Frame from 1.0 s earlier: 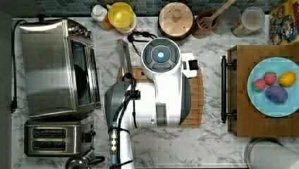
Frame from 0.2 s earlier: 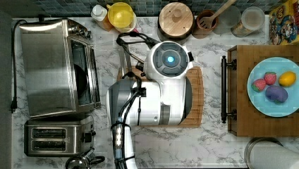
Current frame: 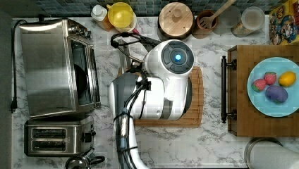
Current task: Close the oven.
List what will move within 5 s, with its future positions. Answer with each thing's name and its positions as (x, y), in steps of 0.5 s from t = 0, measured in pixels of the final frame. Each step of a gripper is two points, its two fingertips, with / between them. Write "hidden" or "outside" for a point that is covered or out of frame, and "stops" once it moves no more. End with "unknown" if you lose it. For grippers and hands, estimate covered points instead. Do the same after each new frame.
gripper: (149, 71)/(145, 70) (148, 72)/(145, 71) (146, 71)/(142, 71) (148, 70)/(146, 69) (141, 73)/(138, 72) (138, 70)/(135, 69) (135, 73)/(133, 73) (133, 72)/(130, 71) (132, 74)/(130, 74) (131, 73)/(128, 73) (129, 71)/(126, 71)

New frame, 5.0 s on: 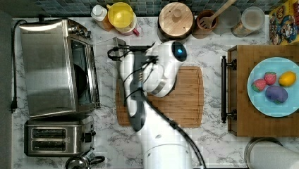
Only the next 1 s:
glass toaster oven door: (109, 73) (102, 73) (95, 73)
gripper: (129, 71)/(126, 71) (123, 69)/(119, 70) (117, 68)/(113, 69)

